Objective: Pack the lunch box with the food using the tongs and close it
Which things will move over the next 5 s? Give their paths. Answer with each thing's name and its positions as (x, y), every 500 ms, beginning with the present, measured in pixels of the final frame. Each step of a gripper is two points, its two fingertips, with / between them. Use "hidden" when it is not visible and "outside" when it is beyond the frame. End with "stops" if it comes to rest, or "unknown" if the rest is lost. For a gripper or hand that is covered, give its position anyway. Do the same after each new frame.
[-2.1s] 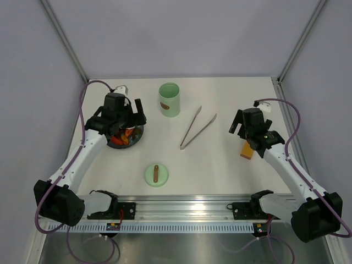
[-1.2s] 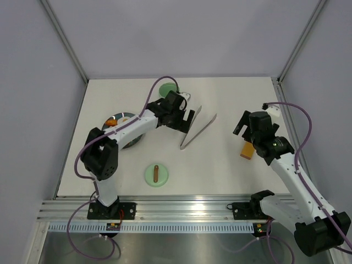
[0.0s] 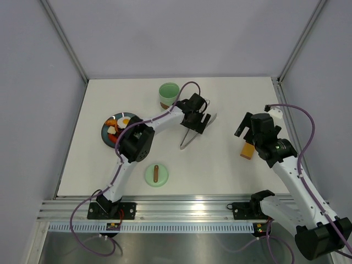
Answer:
metal tongs: (197, 128) (198, 129) (197, 129) (193, 130) (184, 133) (176, 138) (165, 138) (139, 133) (122, 134) (117, 137) (118, 138)
left gripper: (199, 112)/(209, 114) (203, 114)/(212, 118) (200, 116)/(208, 119) (196, 119)/(200, 121) (186, 121)/(191, 123) (177, 125)/(182, 127) (167, 128)/(171, 129) (139, 126)/(144, 127) (121, 130)/(126, 134) (116, 133)/(120, 137) (117, 134)/(121, 138)
right gripper: (237, 136)/(245, 140) (236, 136)/(245, 140) (236, 136)/(245, 140) (237, 134)/(246, 138) (238, 132)/(247, 136) (238, 134)/(248, 139) (237, 139)/(248, 144) (233, 135)/(244, 140) (231, 132)/(241, 136) (228, 129)/(238, 133) (226, 128)/(236, 132)

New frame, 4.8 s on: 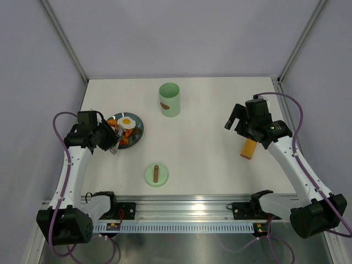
metal tongs: (117, 139) (119, 137) (119, 137) (119, 137) (119, 136) (121, 137) (122, 137) (122, 137) (120, 129) (122, 118) (125, 109)
toy fried egg: (125, 122) (125, 122) (125, 122) (126, 122) (127, 122) (127, 122) (127, 121) (127, 122) (130, 115) (139, 102) (144, 92)
left gripper: (116, 135)/(119, 139) (118, 132)/(122, 136) (118, 133)/(123, 137) (118, 133)/(123, 136) (119, 132)/(123, 135) (121, 133)/(125, 136) (121, 134)/(126, 137) (120, 134)/(125, 137) (119, 127)/(124, 130) (121, 117)/(126, 121) (124, 108)/(128, 112)
right gripper: (227, 128)/(237, 132) (226, 128)/(236, 131) (226, 128)/(236, 131) (225, 127)/(235, 130) (224, 127)/(234, 130) (224, 127)/(234, 130) (224, 127)/(233, 130) (223, 126)/(232, 129) (215, 117)/(225, 121) (198, 93)/(208, 101) (186, 89)/(192, 97)

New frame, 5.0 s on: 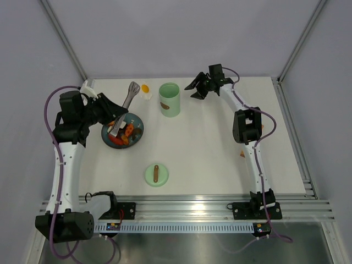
metal tongs: (125, 108) (131, 102) (134, 105) (135, 109) (137, 109) (139, 108) (111, 115) (106, 130) (110, 131) (111, 133) (114, 134)
green cylindrical lunch box: (169, 100) (160, 106) stops
toy fried egg: (145, 91) (153, 85) (155, 90) (155, 97) hidden hidden hidden hidden hidden hidden hidden
left gripper: (124, 108)/(128, 111) (130, 102)/(134, 106) (132, 104)/(137, 108) (134, 108)/(139, 112) (135, 107)/(140, 111) (137, 107)/(141, 111) (111, 113)/(115, 117) (105, 127)/(108, 131) (109, 127)/(113, 133) (110, 128)/(114, 134) (113, 129)/(117, 134)
right gripper: (185, 89)/(191, 96) (171, 100)/(174, 108) (180, 104)/(189, 112) (199, 101)/(209, 110) (199, 103)/(209, 111) (199, 104)/(209, 113) (196, 106)/(208, 113) (199, 109)/(211, 116) stops

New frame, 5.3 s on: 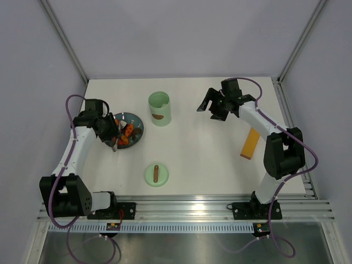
metal tongs: (117, 135) (117, 135) (117, 137) (114, 137) (112, 135) (111, 134) (110, 132) (120, 120) (129, 107) (135, 102) (138, 102)
orange toy shrimp: (115, 123) (115, 123) (115, 122) (113, 120) (113, 121) (117, 123) (119, 125) (132, 111) (145, 98) (154, 97) (160, 104)
left gripper: (115, 130)/(119, 134) (116, 130)/(120, 134) (116, 132)/(120, 136) (114, 132)/(118, 136) (111, 130)/(115, 134) (110, 129)/(114, 133) (109, 128)/(113, 132) (119, 116)/(123, 120) (129, 104)/(133, 109) (135, 99)/(139, 104) (138, 99)/(143, 104)

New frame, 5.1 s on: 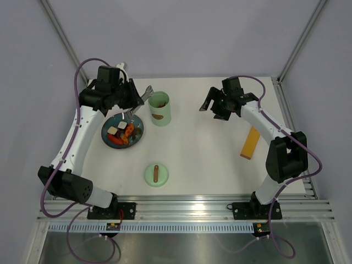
metal tongs: (139, 102) (125, 113) (113, 139) (112, 143) (112, 142) (111, 143) (112, 145) (113, 148) (111, 144) stops
left gripper: (139, 98)/(144, 104) (125, 110)/(129, 115) (112, 137)/(120, 140) (112, 140)/(119, 143) (111, 139)/(119, 142) (110, 139)/(118, 142) (110, 141)/(118, 143) (110, 142)/(117, 143) (109, 140)/(117, 141) stops

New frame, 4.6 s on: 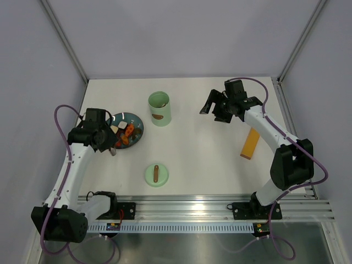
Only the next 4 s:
metal tongs: (111, 141) (111, 142) (113, 146) (114, 146) (114, 145) (112, 140) (111, 133) (131, 108) (146, 102)
red toy sausage: (114, 141) (114, 141) hidden hidden hidden (115, 137) (116, 128) (138, 101) (153, 97)
left gripper: (110, 138)/(118, 140) (111, 139)/(119, 141) (113, 143)/(121, 143) (114, 143)/(121, 143) (114, 142)/(122, 142) (112, 137)/(119, 139) (112, 130)/(117, 133) (131, 105)/(136, 110) (145, 99)/(150, 104)

